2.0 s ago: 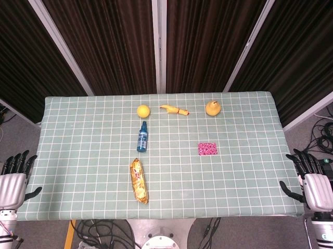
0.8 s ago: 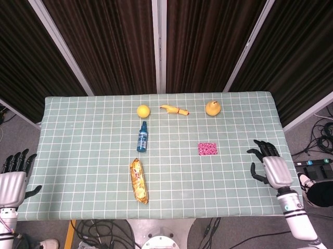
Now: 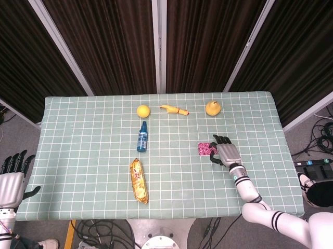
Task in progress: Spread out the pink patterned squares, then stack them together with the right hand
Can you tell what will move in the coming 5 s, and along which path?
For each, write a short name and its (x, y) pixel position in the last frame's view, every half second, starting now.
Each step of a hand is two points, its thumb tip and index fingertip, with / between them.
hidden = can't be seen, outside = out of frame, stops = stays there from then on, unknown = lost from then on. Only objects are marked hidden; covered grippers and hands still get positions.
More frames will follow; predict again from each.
pink patterned square: (208, 149) (206, 149) (191, 154) (185, 157) (184, 157) (181, 158) stops
pink patterned square: hidden hidden (208, 149) (206, 149) (202, 150) (201, 149) (201, 150) (201, 153) (202, 153) (202, 153) (203, 161)
right hand: (213, 151)/(210, 147) (212, 150)/(210, 146) (197, 156)/(194, 152) (192, 159)/(188, 155) (199, 158)/(196, 154) (197, 158)/(194, 154) (203, 154)/(199, 150) (206, 156)/(202, 153) (210, 156)/(206, 151) (203, 151)/(200, 147) (205, 159)/(202, 155)

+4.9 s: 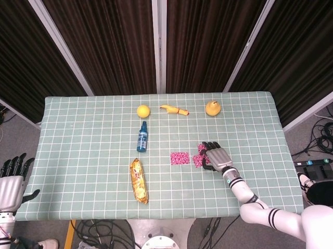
pink patterned square: (207, 149) (207, 149) (207, 149) (207, 149) (207, 149) (206, 148) (206, 148) (207, 149) (196, 152) (185, 156) (179, 158)
right hand: (204, 158)/(201, 154) (208, 161)/(204, 157) (209, 156)/(206, 142) (208, 157)/(205, 143) (208, 156)/(205, 143) (206, 155)/(204, 142) (206, 155)/(204, 142) (207, 156)/(205, 143) (197, 158)/(194, 145) (185, 162)/(183, 149) (179, 165)/(177, 151)

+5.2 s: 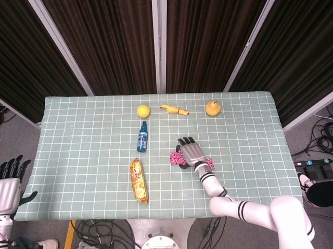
pink patterned square: (204, 165) (204, 165) (204, 165) (204, 165) (204, 165) (203, 165) (200, 163) (186, 159) (178, 159) stops
right hand: (180, 165)/(176, 151) (180, 165)/(177, 151) (188, 167)/(185, 152) (202, 172)/(199, 157) (203, 173)/(200, 158) (203, 172)/(200, 158) (202, 170)/(197, 157) (188, 165)/(184, 152) (179, 165)/(176, 151) stops

